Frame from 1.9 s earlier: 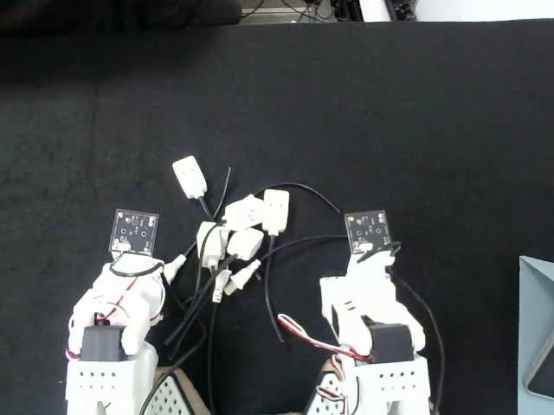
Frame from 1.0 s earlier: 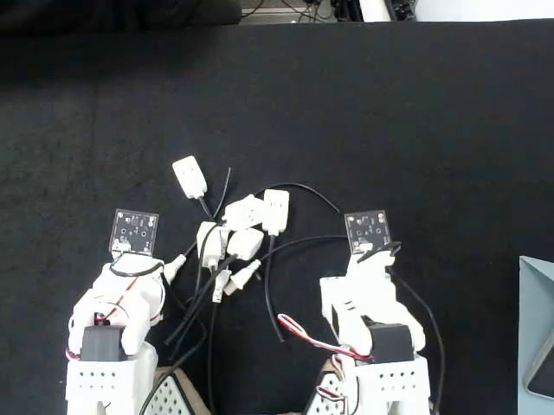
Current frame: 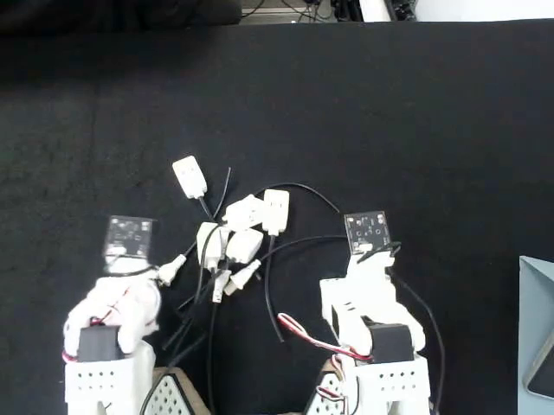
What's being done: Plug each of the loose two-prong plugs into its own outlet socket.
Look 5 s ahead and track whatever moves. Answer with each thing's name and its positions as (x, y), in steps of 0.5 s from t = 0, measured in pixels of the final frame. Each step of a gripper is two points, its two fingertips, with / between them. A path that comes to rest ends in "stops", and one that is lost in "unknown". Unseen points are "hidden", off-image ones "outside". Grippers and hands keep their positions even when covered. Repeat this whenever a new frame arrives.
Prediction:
left gripper: (143, 303)/(136, 303) (125, 303)/(118, 304) (111, 302)/(104, 304) stops
right gripper: (346, 290)/(353, 289) (333, 264)/(345, 262) (312, 247)/(328, 243) (261, 263)/(280, 257) (241, 271)/(262, 265) (242, 274)/(263, 270) (252, 272)/(273, 266) (277, 263)/(294, 250) (289, 253)/(304, 237) (269, 253)/(287, 241) (243, 265)/(264, 257)

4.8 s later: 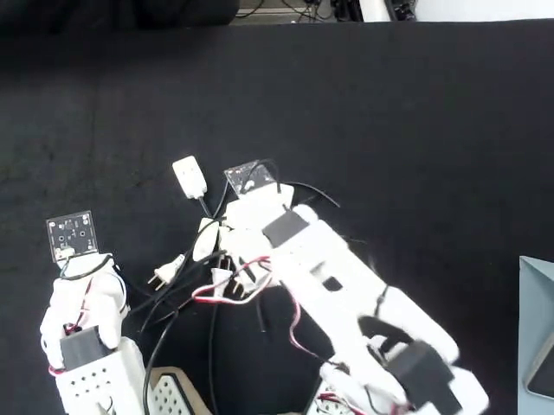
white two-prong plug with black cord: (247, 276) (247, 276) (250, 278) (255, 282) (260, 286) (282, 273) hidden (317, 237) (318, 235) (279, 245) (240, 256)
white outlet socket with black cord: (205, 240) (205, 240) (205, 240) (204, 240) (204, 240) (205, 242) (209, 243) (209, 243) (196, 257) hidden hidden
white outlet socket with black cord: (190, 177) (190, 177) (191, 180) (193, 184) (194, 188) (204, 200) (213, 206) stops
white outlet socket with black cord: (241, 243) (240, 242) hidden hidden hidden (248, 237) (262, 232) (260, 235) (256, 245) stops
left gripper: (109, 301)/(102, 303) (109, 301)/(102, 303) (109, 301)/(102, 303) (109, 301)/(102, 303) (109, 301)/(102, 303) (109, 301)/(102, 303) (109, 301)/(102, 303) (110, 215)/(94, 218) (74, 187)/(38, 200) (130, 187)/(100, 194) (186, 188)/(161, 189)
right gripper: (244, 263)/(265, 254) (242, 268)/(263, 262) (244, 272)/(263, 268) (249, 275)/(265, 272) (254, 278)/(266, 276) (282, 260)/(294, 257) (319, 235)/(329, 230) (313, 239)/(325, 233) (311, 237)/(324, 231) (273, 247)/(284, 239) (236, 256)/(244, 247)

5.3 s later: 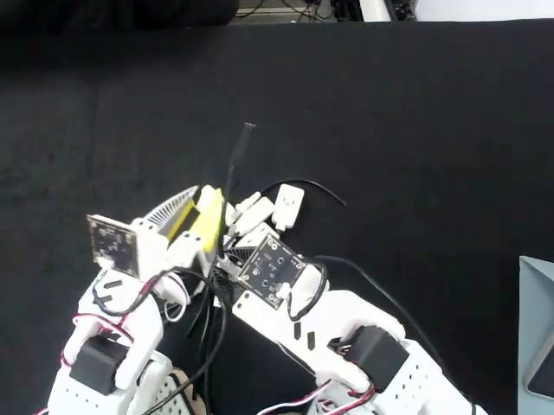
white two-prong plug with black cord: (216, 262) (243, 252) (270, 242) (287, 236) (289, 235) stops
white outlet socket with black cord: hidden hidden hidden (195, 257) (194, 258) (192, 259) (191, 260) (189, 260) (188, 260) (189, 247) (190, 237)
white outlet socket with black cord: (256, 245) (256, 245) (256, 245) (256, 245) (254, 246) (253, 247) (251, 248) (250, 249) (249, 251) (248, 253) (247, 255)
left gripper: (220, 188)/(198, 186) (208, 196)/(181, 195) (197, 203)/(164, 204) (191, 213)/(156, 215) (194, 228)/(162, 228) (196, 242)/(167, 241) (199, 253)/(171, 250) (202, 257)/(174, 253) (204, 262)/(176, 255) (198, 251)/(176, 244) (194, 241)/(175, 234)
right gripper: (213, 262)/(220, 252) (240, 251)/(248, 242) (266, 240)/(276, 233) (283, 234)/(293, 227) (285, 234)/(295, 227) stops

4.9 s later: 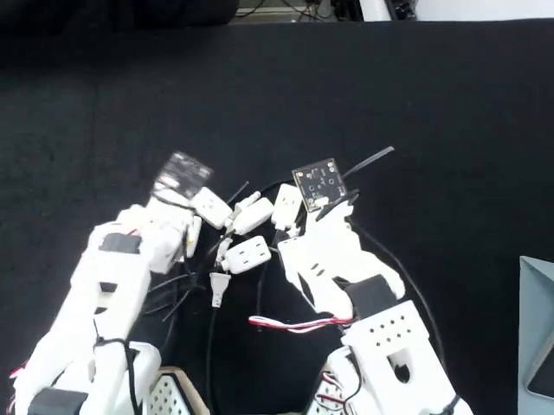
white two-prong plug with black cord: hidden hidden hidden hidden (145, 246) (144, 246) hidden (167, 275) stops
left gripper: (192, 243)/(176, 235) (201, 233)/(174, 230) (202, 244)/(177, 237) (192, 230)/(171, 224) (160, 205)/(140, 199) (134, 225)/(117, 213) (145, 263)/(129, 250) (180, 265)/(161, 253) (169, 255)/(149, 245) (157, 245)/(137, 236) (158, 238)/(137, 229)

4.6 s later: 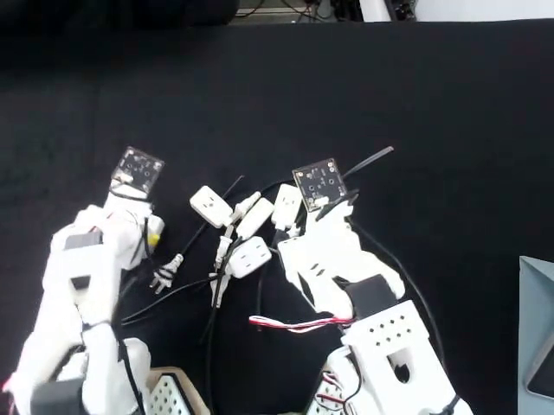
white outlet socket with black cord: hidden (148, 233) (163, 236) (173, 237) (168, 230) stops
left gripper: (155, 243)/(134, 234) (159, 236)/(137, 228) (176, 238)/(154, 229) (188, 240)/(164, 230) (165, 222)/(141, 215) (112, 213)/(85, 217) (104, 235)/(80, 245) (106, 238)/(82, 247) stops
right gripper: (289, 234)/(299, 227) (289, 234)/(299, 227) (289, 234)/(299, 227) (289, 234)/(299, 227) (288, 233)/(298, 227) (259, 220)/(268, 212) (206, 225)/(214, 216) (190, 220)/(198, 212) (175, 216)/(183, 207) (167, 221)/(175, 213) (169, 220)/(177, 212)

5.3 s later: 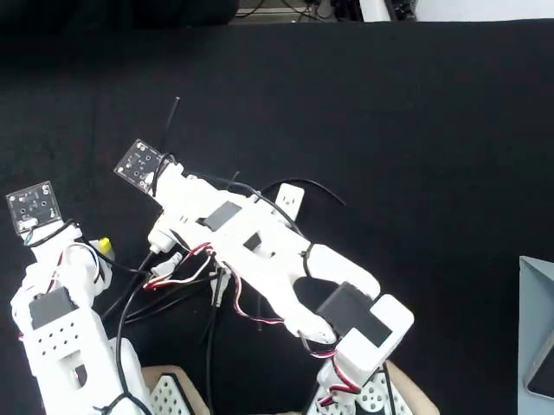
white outlet socket with black cord: (167, 231) (169, 233) (169, 233) (175, 201) (193, 147) (213, 127) (229, 119) stops
left gripper: (107, 241)/(84, 250) (107, 241)/(84, 250) (107, 241)/(84, 250) (108, 242)/(85, 251) (109, 243)/(86, 252) (109, 243)/(86, 252) (109, 243)/(86, 252) (109, 243)/(86, 252) (109, 243)/(86, 252) (111, 239)/(87, 247) (117, 222)/(92, 231)
right gripper: (171, 220)/(178, 211) (172, 223)/(180, 214) (171, 224)/(179, 215) (183, 195)/(191, 187) (206, 145)/(215, 139) (225, 129)/(235, 123) (242, 119)/(252, 114) (252, 117)/(271, 109) (274, 126)/(300, 118) (301, 147)/(328, 140) (309, 164)/(337, 157)

